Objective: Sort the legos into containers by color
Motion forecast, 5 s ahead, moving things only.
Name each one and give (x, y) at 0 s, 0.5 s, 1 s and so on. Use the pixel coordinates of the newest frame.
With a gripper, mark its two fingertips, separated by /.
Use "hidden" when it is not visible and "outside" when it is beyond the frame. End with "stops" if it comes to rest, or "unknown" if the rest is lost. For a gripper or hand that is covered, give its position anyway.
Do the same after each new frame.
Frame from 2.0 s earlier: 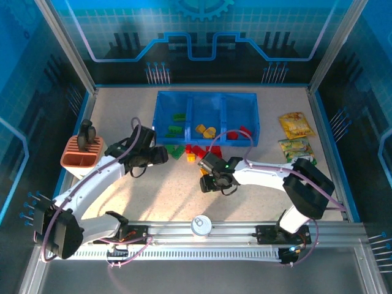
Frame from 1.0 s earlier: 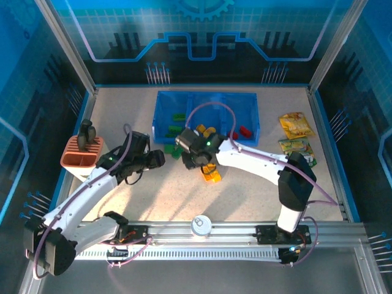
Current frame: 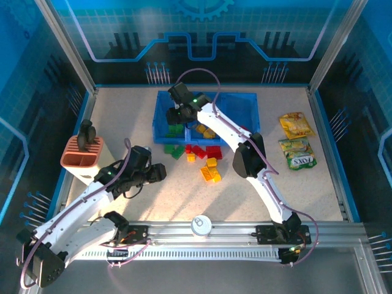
robot's left gripper: (150, 174)/(163, 172) (154, 169)/(168, 166) (160, 155)/(174, 153) (164, 148)/(177, 147) (162, 148)/(175, 148) (164, 149)/(173, 149) (161, 150)/(169, 149) (168, 122)/(176, 121) (164, 126)/(179, 125) (165, 152)/(179, 151) (170, 155)/(184, 156)
robot's right gripper: (171, 120)/(182, 119) (172, 120)/(184, 117) (211, 151)/(224, 148) (243, 166)/(256, 166) (245, 169)/(258, 169) (244, 168)/(257, 169) (243, 169)/(256, 170) (245, 170)/(258, 171) (250, 173)/(262, 174) stops

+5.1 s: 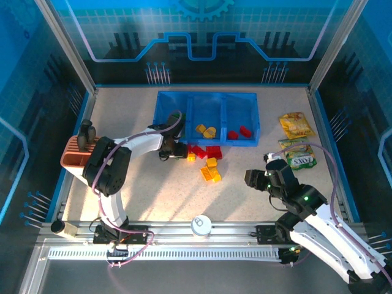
robot's left gripper: (171, 155)/(183, 156) (175, 156)/(181, 156) (171, 150)/(176, 150) (169, 126)/(174, 126) (166, 124)/(179, 124) (169, 142)/(182, 142) (179, 151)/(191, 152) (179, 151)/(191, 152) (183, 150)/(190, 150) (190, 147)/(194, 148) (216, 121)/(220, 122)
robot's right gripper: (248, 173)/(260, 174) (248, 174)/(260, 175) (248, 176)/(260, 177) (250, 177)/(262, 179) (250, 179)/(263, 180) (247, 177)/(259, 179) (247, 176)/(258, 177) (247, 177)/(259, 179) (247, 177)/(259, 179) (247, 179)/(259, 180) (255, 178)/(268, 180)

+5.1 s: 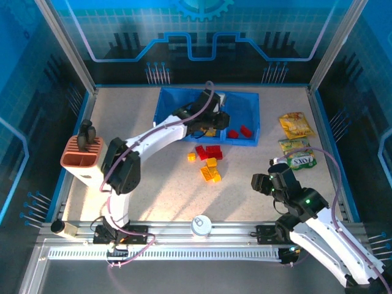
yellow lego brick: (216, 176) (216, 176) (216, 176) (216, 176) (216, 176) hidden hidden hidden hidden hidden (206, 127)
robot's left gripper: (222, 120)/(226, 121) (231, 126)/(236, 127) (229, 125)/(241, 127) (208, 125)/(221, 128) (172, 160)/(185, 161) (164, 164)/(177, 164) (163, 163)/(176, 163) (162, 163)/(174, 163) (161, 165)/(174, 164) (162, 171)/(174, 171) (163, 173)/(175, 172)
robot's right gripper: (255, 178)/(268, 180) (253, 179)/(266, 181) (252, 180)/(265, 182) (242, 177)/(255, 178) (221, 176)/(234, 174) (210, 180)/(222, 176) (213, 181)/(224, 177) (215, 180)/(222, 177) (211, 160)/(218, 158) (204, 130)/(211, 128) (199, 125)/(211, 122)

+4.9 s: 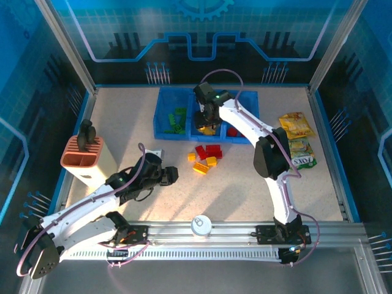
small yellow lego brick: (191, 157) hidden hidden hidden hidden hidden (200, 127) hidden hidden (198, 126) (198, 126)
robot's left gripper: (163, 173)/(175, 172) (170, 168)/(184, 167) (184, 158)/(198, 157) (185, 156)/(197, 156) (186, 155)/(191, 155) (200, 117)/(206, 117) (199, 119)/(210, 119) (191, 124)/(207, 126) (191, 153)/(207, 157) (191, 163)/(208, 169) (192, 169)/(206, 174)
robot's right gripper: (199, 125)/(210, 122) (206, 129)/(219, 126) (224, 148)/(237, 146) (232, 160)/(244, 159) (237, 163)/(250, 163) (239, 174)/(251, 175) (241, 177)/(253, 177) (241, 178)/(253, 178) (237, 180)/(251, 181) stops

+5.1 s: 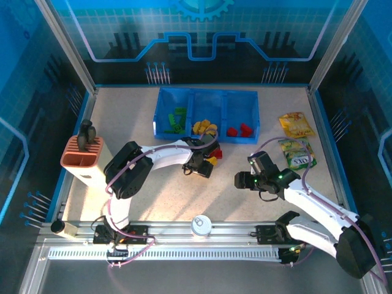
square yellow lego brick: (211, 162) (213, 160) (213, 160) (213, 160) (213, 160) (213, 160) hidden hidden hidden hidden (205, 127)
robot's left gripper: (192, 169)/(205, 174) (193, 155)/(206, 159) (199, 117)/(212, 118) (197, 121)/(213, 123) (190, 123)/(207, 124) (168, 155)/(185, 156) (158, 169)/(174, 169) (155, 170)/(171, 170) (154, 171)/(170, 171) (154, 172)/(170, 171) (154, 176)/(169, 175)
robot's right gripper: (238, 181)/(252, 182) (238, 180)/(252, 181) (238, 181)/(252, 181) (239, 181)/(253, 182) (237, 179)/(252, 180) (221, 167)/(234, 167) (207, 163)/(219, 163) (207, 163)/(218, 164) (208, 163)/(219, 163) (201, 148)/(210, 147) (201, 125)/(210, 125)

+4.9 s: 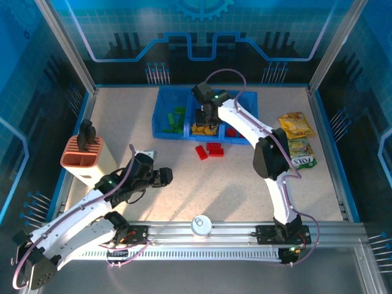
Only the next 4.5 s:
long red lego brick: (202, 153) (202, 153) (202, 153) (202, 153) (202, 153) (202, 153) (200, 153) (199, 151) hidden (232, 130)
robot's left gripper: (154, 174)/(169, 173) (155, 176)/(170, 176) (161, 175)/(178, 174) (183, 160)/(199, 159) (191, 151)/(204, 150) (192, 152)/(204, 151) (194, 151)/(202, 151) (194, 152)/(200, 152) (214, 126)/(221, 126) (231, 121)/(238, 122)
robot's right gripper: (201, 123)/(210, 123) (198, 124)/(211, 123) (205, 126)/(219, 125) (228, 154)/(242, 154) (238, 169)/(251, 171) (239, 170)/(252, 172) (239, 170)/(252, 172) (239, 171)/(253, 173) (251, 173)/(264, 177) (249, 178)/(262, 182)

